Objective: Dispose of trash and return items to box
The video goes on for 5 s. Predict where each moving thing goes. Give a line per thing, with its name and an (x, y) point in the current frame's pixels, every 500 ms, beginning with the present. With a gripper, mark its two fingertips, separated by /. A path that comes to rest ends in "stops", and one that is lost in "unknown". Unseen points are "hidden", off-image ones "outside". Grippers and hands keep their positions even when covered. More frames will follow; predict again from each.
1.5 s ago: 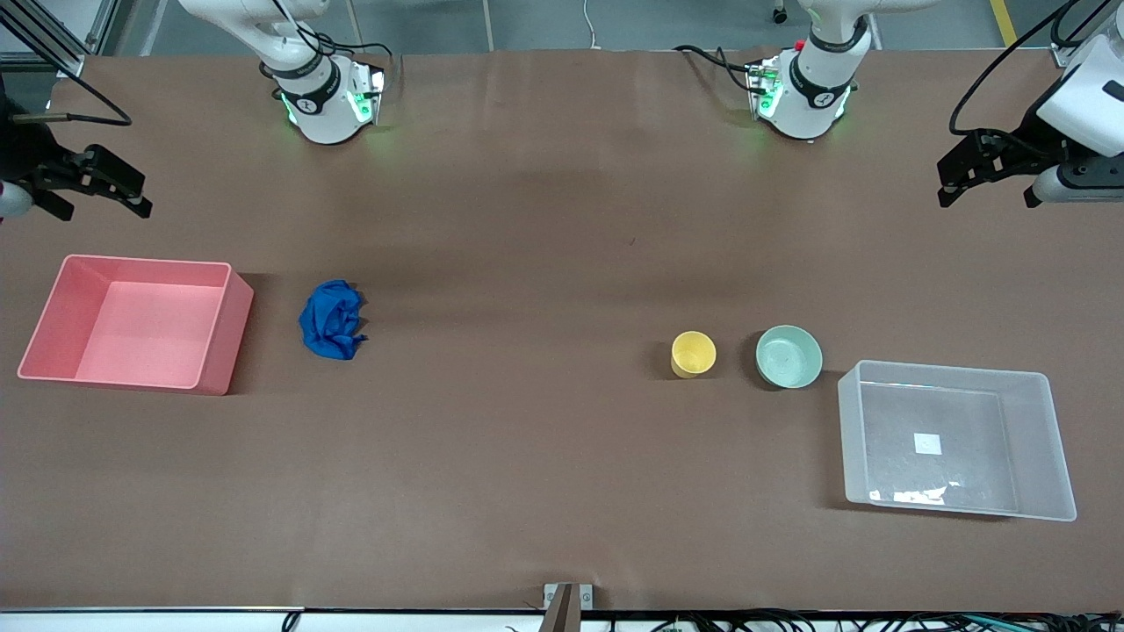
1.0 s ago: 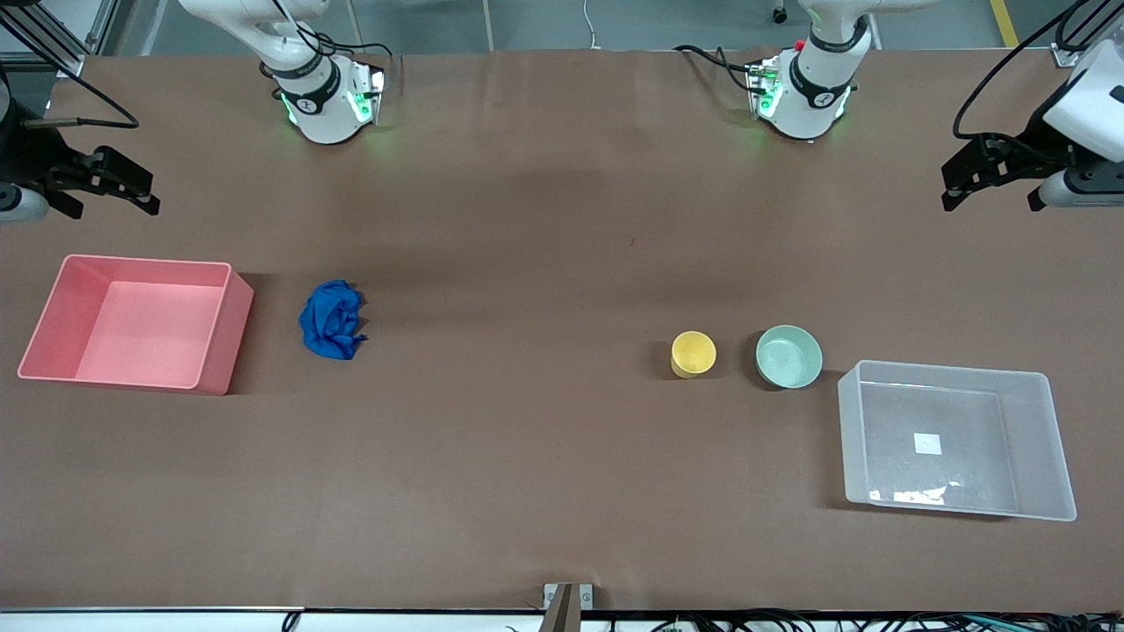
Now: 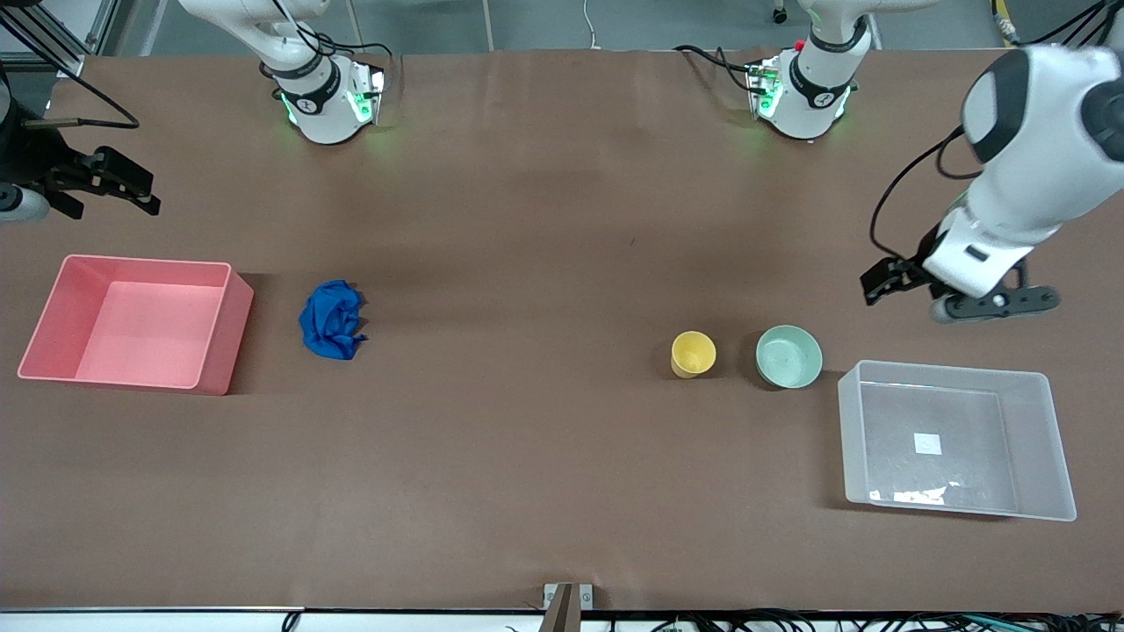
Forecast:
mint green bowl: (789, 356) (789, 356) (789, 356) (789, 356) (796, 364) (826, 381) (881, 404) (922, 423) (905, 425) stops
robot's left gripper: (870, 300)/(930, 294) (823, 329)/(871, 321) (802, 342)/(835, 336) (797, 348)/(817, 345) (808, 353)/(809, 353) (869, 383)/(871, 383) (961, 422)/(963, 422) (957, 434)/(959, 434) (937, 432)/(939, 433) (934, 442)/(954, 446) (921, 431)/(977, 434)
robot's right gripper: (84, 212)/(154, 208) (85, 212)/(155, 208) (85, 212)/(155, 208) (92, 217)/(161, 213) (137, 264)/(199, 260) (227, 302)/(278, 297) (287, 322)/(332, 314) (304, 325)/(347, 318) (321, 326)/(339, 323) (325, 325)/(334, 324) (316, 322)/(324, 321)

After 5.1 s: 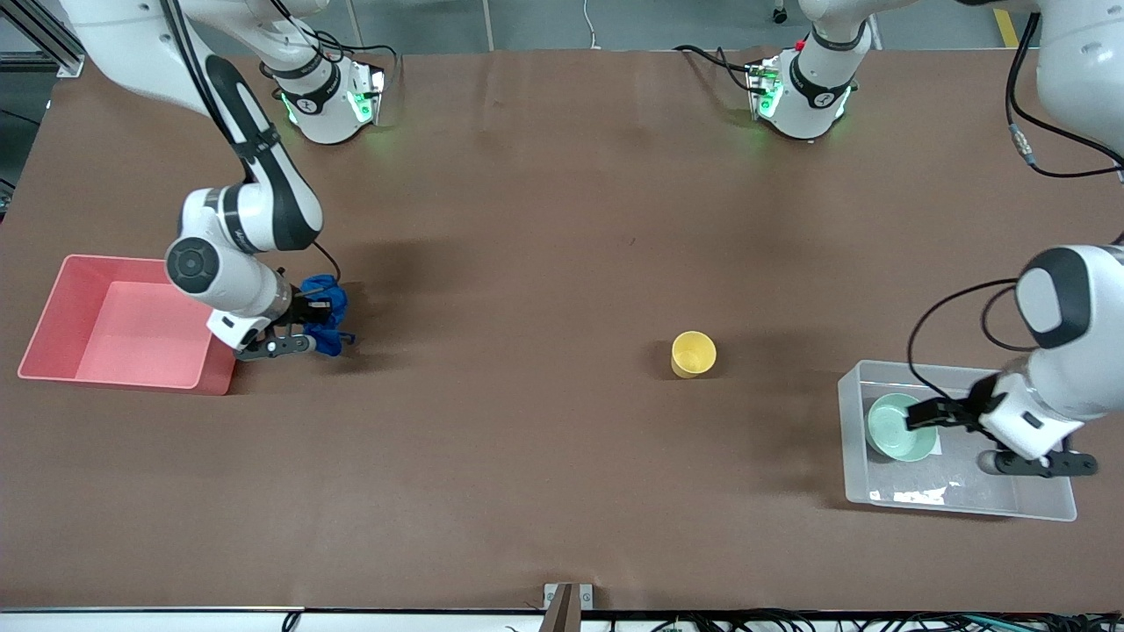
crumpled blue cloth: (321, 314) (266, 307) (211, 300) (174, 300) (188, 310) stops
yellow cup: (692, 355) (692, 355) (692, 355) (692, 355) (701, 361) (756, 383) (884, 404) (932, 406) (914, 416) stops
robot's left gripper: (911, 427)/(967, 429) (806, 387)/(858, 380) (718, 362)/(765, 350) (696, 351)/(728, 341) (709, 351)/(710, 351) (769, 378)/(770, 378) (903, 403)/(905, 402) (957, 408)/(959, 408) (937, 418)/(939, 418) (931, 426)/(958, 428) (967, 414)/(1030, 419)
robot's right gripper: (313, 321)/(321, 320) (260, 309)/(270, 308) (184, 297)/(193, 297) (163, 306)/(172, 305) (168, 317)/(190, 315) (118, 315)/(168, 310) (86, 273)/(147, 268) (89, 209)/(157, 201) (64, 176)/(140, 169) (64, 194)/(141, 186) (66, 208)/(142, 200)

